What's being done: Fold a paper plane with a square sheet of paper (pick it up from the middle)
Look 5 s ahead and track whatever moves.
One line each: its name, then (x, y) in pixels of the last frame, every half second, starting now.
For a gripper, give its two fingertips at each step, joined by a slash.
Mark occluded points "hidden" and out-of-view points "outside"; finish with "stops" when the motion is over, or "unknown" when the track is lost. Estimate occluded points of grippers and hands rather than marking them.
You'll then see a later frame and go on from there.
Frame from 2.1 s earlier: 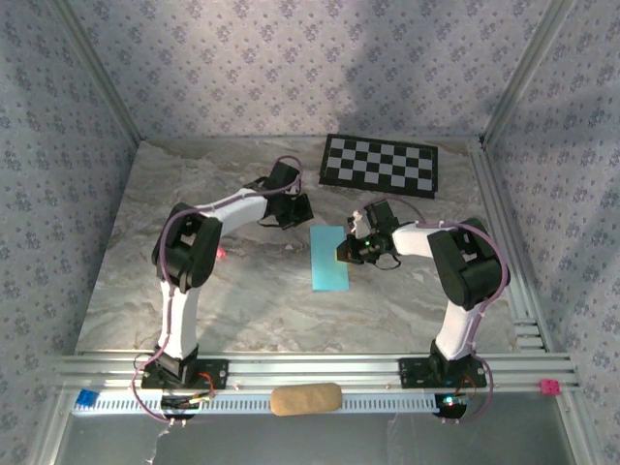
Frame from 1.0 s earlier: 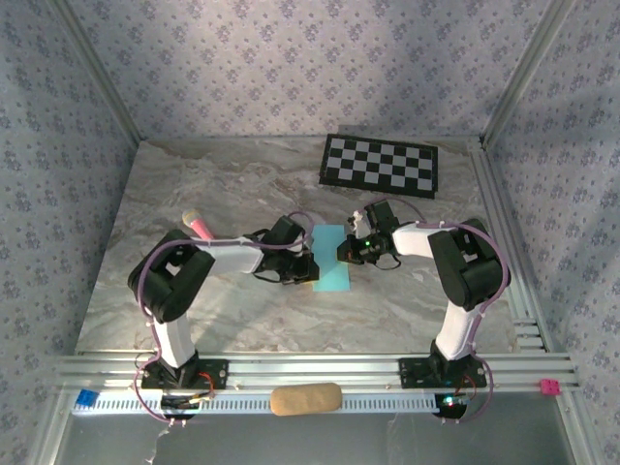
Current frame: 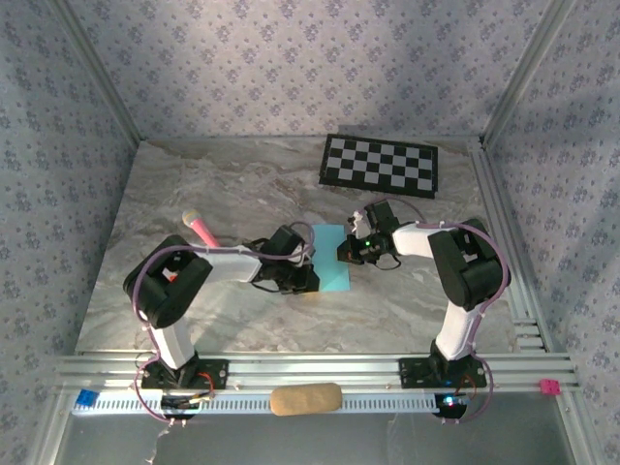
robot's left gripper: (316, 291)/(319, 290) (310, 267)/(312, 267) (323, 234)/(325, 233) (321, 243)/(323, 242) (319, 248)/(321, 247) (320, 248)/(322, 247) (323, 245)/(325, 244) (323, 245)/(326, 244) (317, 241)/(328, 238) (329, 255)/(340, 261) (335, 283)/(346, 298)
robot's right gripper: (338, 260)/(339, 260) (337, 261)/(337, 261) (352, 265)/(357, 267) (350, 269)/(357, 272) (346, 273)/(356, 279) (340, 271)/(348, 277) (340, 266)/(345, 271) (338, 262)/(343, 267) stops

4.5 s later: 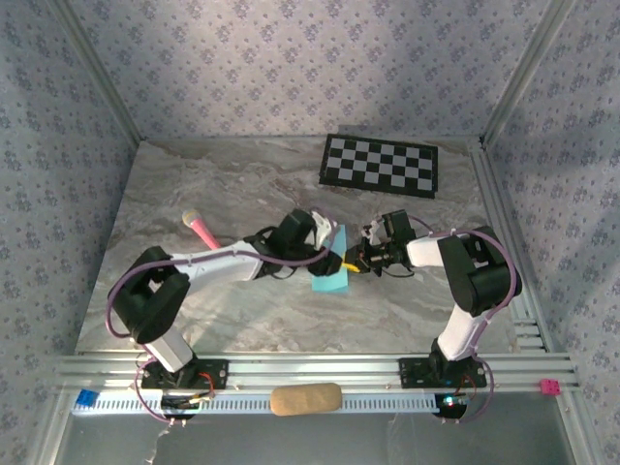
robot's left gripper: (329, 256)/(340, 262) (335, 284)/(346, 298) (331, 279)/(342, 293) (335, 283)/(338, 287) (337, 284)/(337, 284) (340, 278)/(341, 278) (339, 274)/(340, 275) (335, 273)/(335, 273) (329, 269)/(329, 269) (325, 268)/(325, 268) (322, 270)/(323, 270)
robot's right gripper: (341, 263)/(341, 263) (341, 263)/(341, 264) (340, 263)/(341, 264) (341, 262)/(341, 263) (342, 258)/(346, 262) (360, 252)/(367, 258) (352, 269)/(353, 269) (351, 277)/(351, 277) stops

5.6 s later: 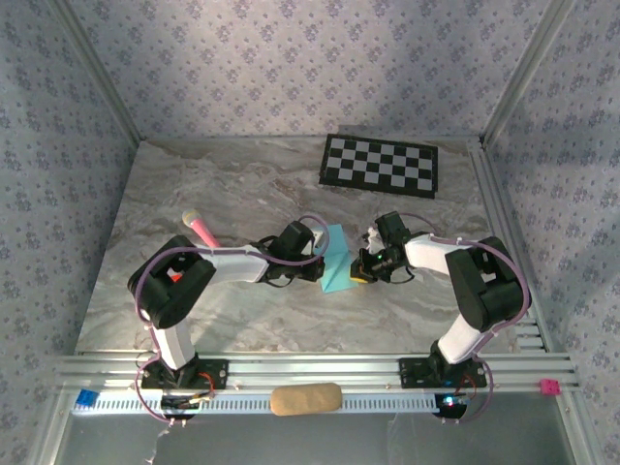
robot's right gripper: (351, 277)/(351, 277) (350, 277)/(351, 277) (350, 277)/(351, 277) (350, 277)/(351, 277) (349, 270)/(349, 270) (334, 261)/(334, 261) (331, 261)/(332, 261) (330, 261)/(330, 261) (332, 266)/(332, 266) (337, 259)/(338, 259) (340, 260)/(340, 260)

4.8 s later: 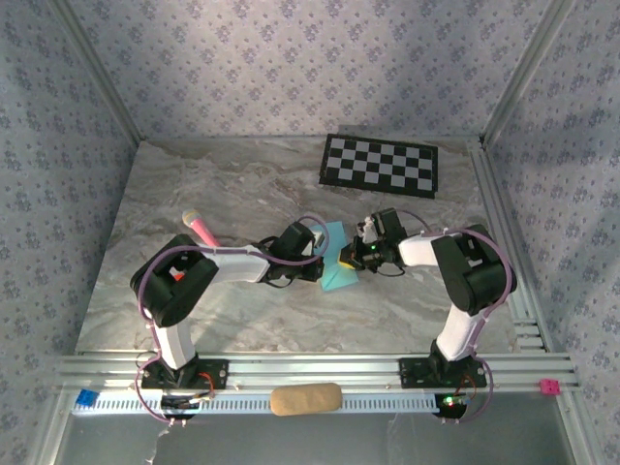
robot's left gripper: (320, 270)/(321, 270) (320, 270)/(320, 270) (320, 270)/(321, 270) (320, 270)/(320, 270) (320, 270)/(320, 270) (320, 270)/(320, 270) (312, 265)/(320, 265) (343, 265)/(343, 265) (340, 276)/(341, 276) (337, 281)/(337, 280) (336, 282)/(336, 282)
robot's right gripper: (339, 260)/(339, 261) (338, 253)/(338, 254) (343, 254)/(343, 254) (353, 243)/(353, 243) (335, 254)/(336, 254) (339, 261)/(339, 261) stops

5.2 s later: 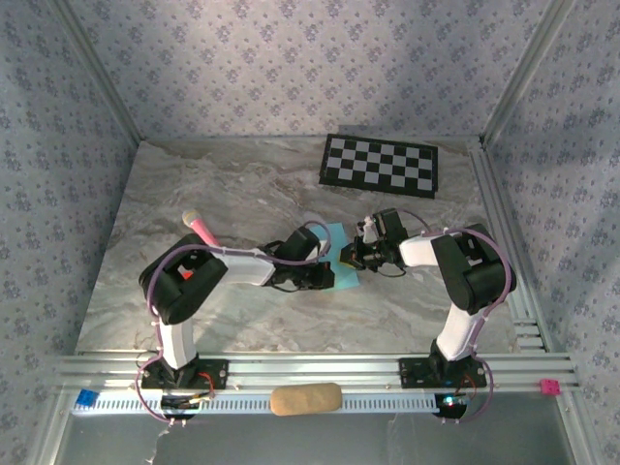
robot's left gripper: (333, 284)/(334, 284) (328, 291)/(328, 291) (337, 269)/(337, 269) (332, 278)/(333, 278) (332, 281)/(333, 281) (331, 282)/(332, 282) (331, 282)/(332, 282) (330, 282)/(331, 282) (328, 282)/(328, 282) (339, 275)/(339, 275) (336, 278)/(337, 278)

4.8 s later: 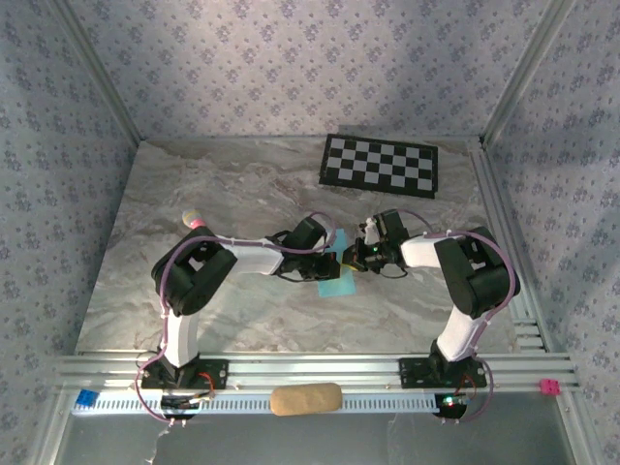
robot's left gripper: (339, 275)/(339, 275) (331, 285)/(332, 285) (324, 294)/(326, 294) (317, 297)/(318, 297) (325, 284)/(325, 284) (325, 286)/(325, 286) (325, 286)/(325, 286) (325, 285)/(325, 285) (323, 253)/(327, 253) (323, 260)/(326, 260) (322, 267)/(324, 267)
robot's right gripper: (342, 262)/(342, 262) (341, 263)/(341, 263) (341, 263)/(341, 263) (341, 263)/(341, 263) (341, 263)/(341, 263) (335, 265)/(336, 265) (342, 265)/(343, 265) (354, 251)/(354, 251) (358, 262)/(365, 266) (352, 274)/(359, 278) (348, 283)/(355, 288)

